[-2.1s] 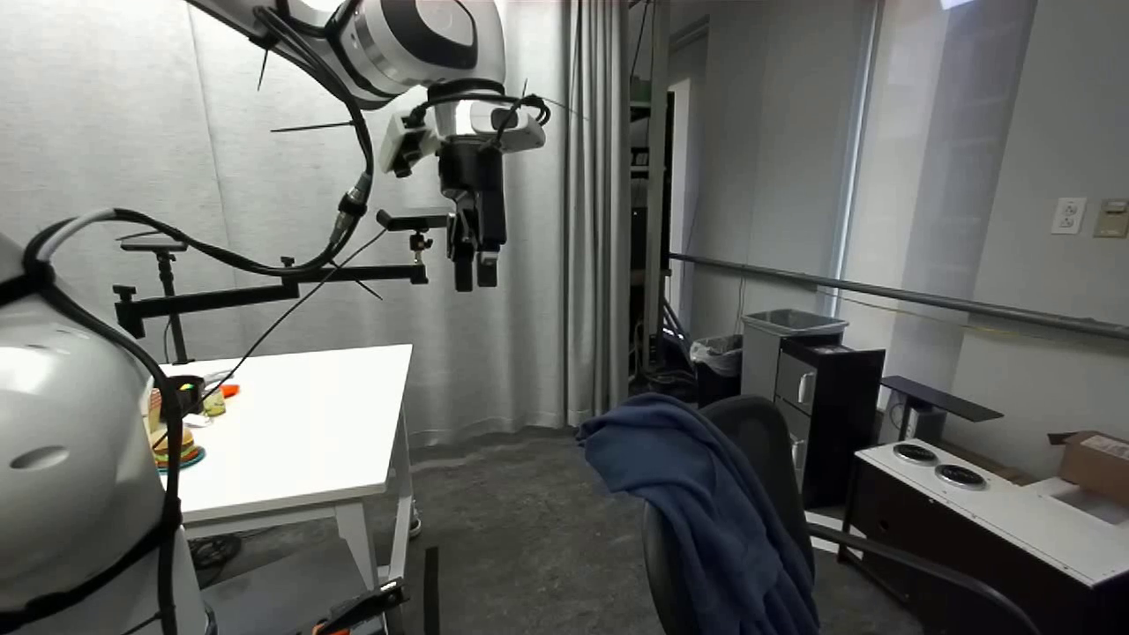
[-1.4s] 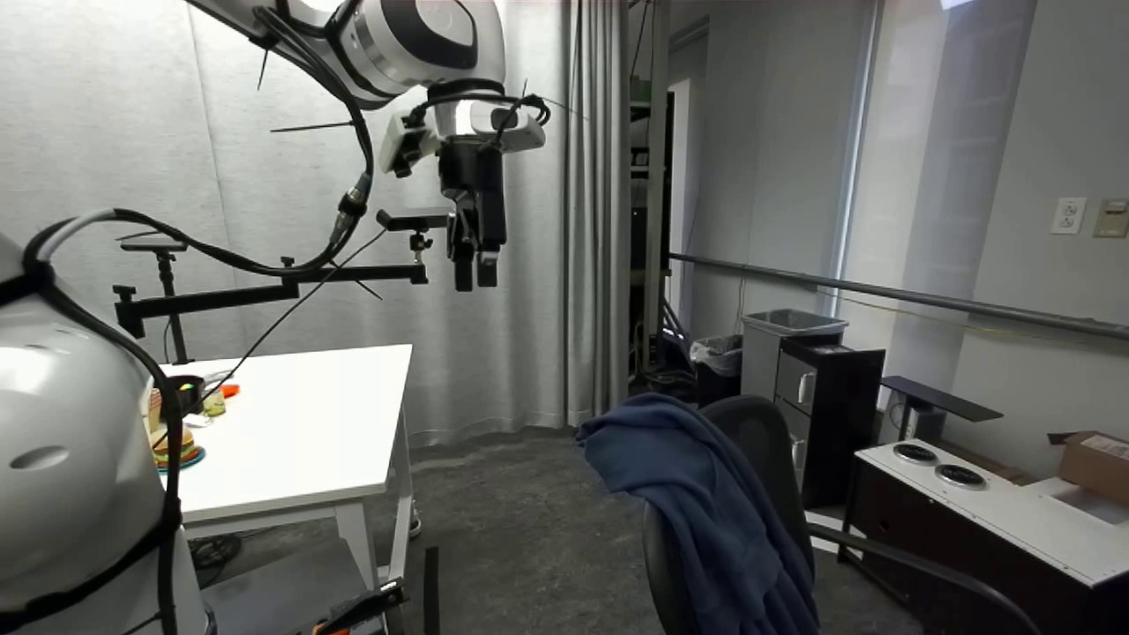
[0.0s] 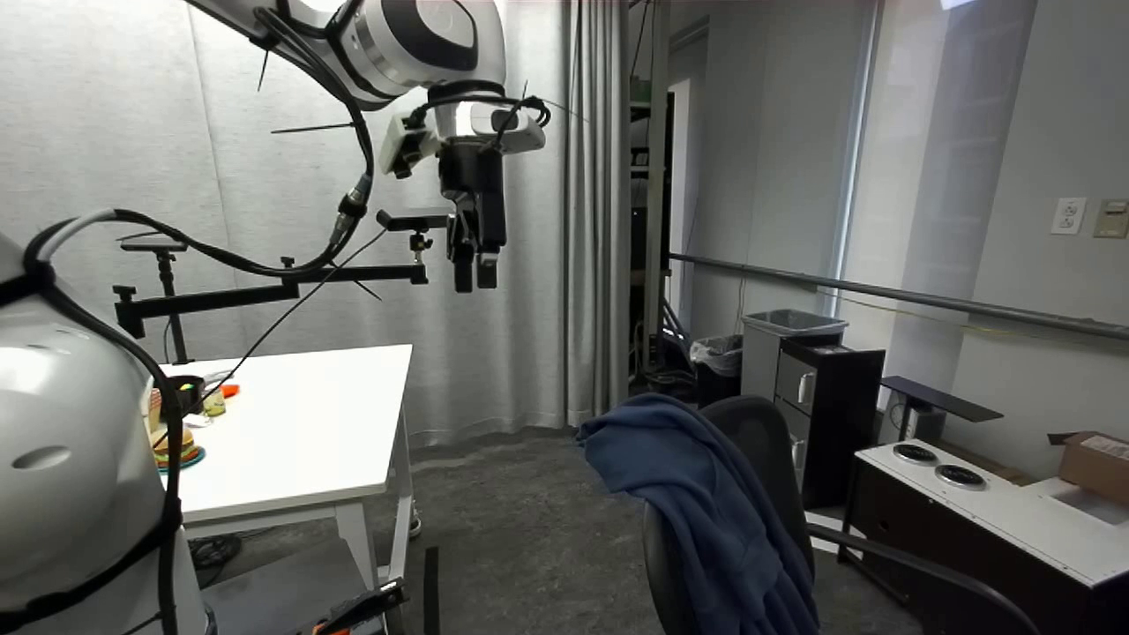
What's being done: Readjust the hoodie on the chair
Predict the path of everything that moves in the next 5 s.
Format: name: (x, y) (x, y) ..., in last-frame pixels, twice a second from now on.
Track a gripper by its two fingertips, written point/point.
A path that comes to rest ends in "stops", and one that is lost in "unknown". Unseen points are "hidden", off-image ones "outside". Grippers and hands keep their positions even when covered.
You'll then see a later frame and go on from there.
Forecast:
gripper: (485, 288)/(465, 292) (501, 305)/(481, 305) (585, 340)/(552, 336) (628, 391)/(579, 385) (631, 410)/(579, 408) (645, 411)/(593, 409) (643, 424)/(611, 422) (636, 427)/(634, 427) (645, 432)/(619, 431) (621, 453)/(572, 453) (618, 455)/(568, 455)

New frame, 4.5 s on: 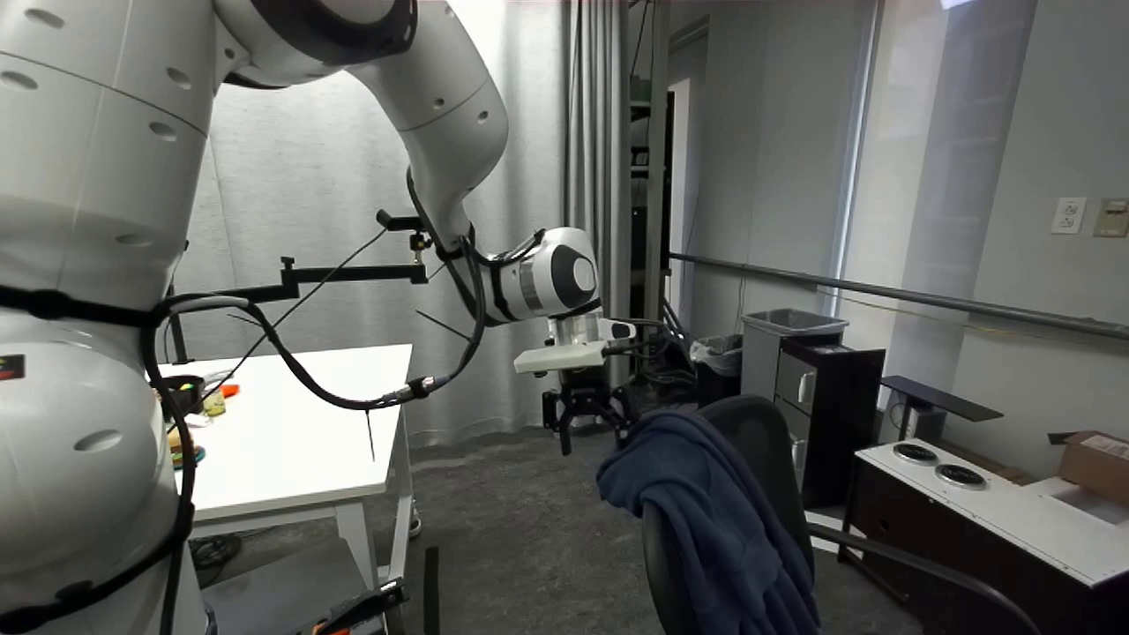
navy blue hoodie: (714, 520) (714, 520) (722, 513) (730, 506) (738, 500) (752, 495) (791, 492) (830, 488) (837, 473) (816, 448) (788, 463)
gripper: (619, 454)/(570, 454) (621, 454)/(571, 455) (684, 428)/(631, 440) (697, 437)/(673, 442) (695, 436)/(685, 435) (756, 366)/(746, 365) (810, 352)/(798, 352) (857, 371)/(845, 370) (893, 331)/(881, 331) (885, 253)/(873, 255) (769, 315)/(759, 314)

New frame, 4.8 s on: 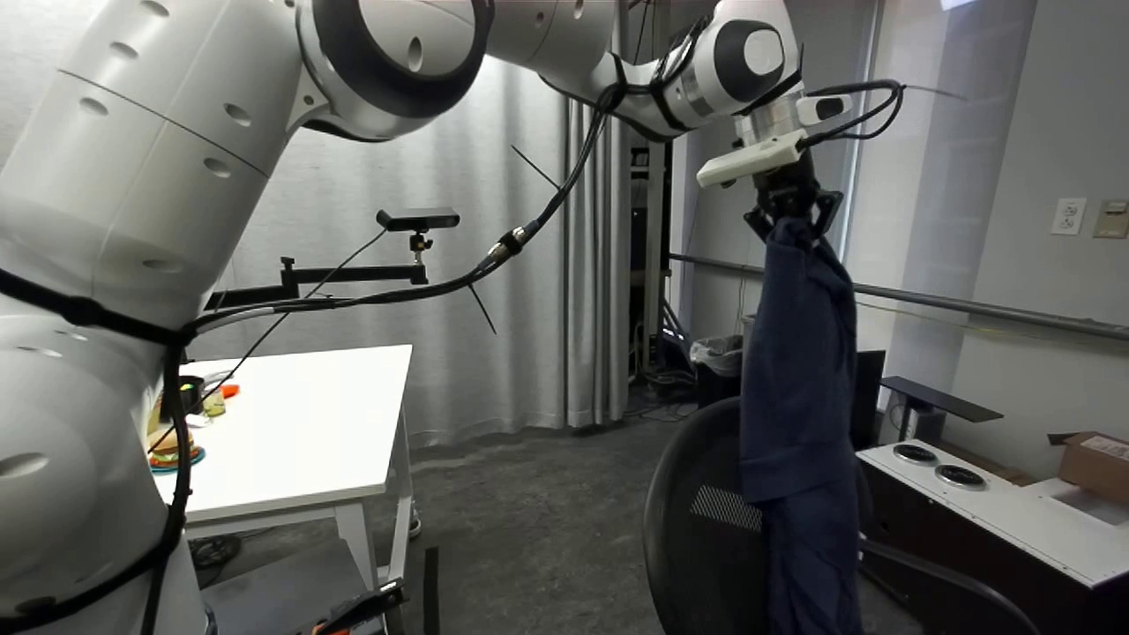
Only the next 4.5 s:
navy blue hoodie: (803, 432) (768, 495) (744, 499) (715, 488) (708, 495) (709, 499) (707, 503) (711, 508) (719, 513) (720, 513)
gripper: (810, 265)/(800, 266) (703, 385)/(694, 384) (611, 412)/(602, 413) (538, 413)/(528, 414) (527, 445)/(518, 446) (544, 487)/(534, 488) (555, 510)/(544, 511) (564, 521)/(523, 525) (565, 522)/(510, 527) (563, 521)/(508, 527)

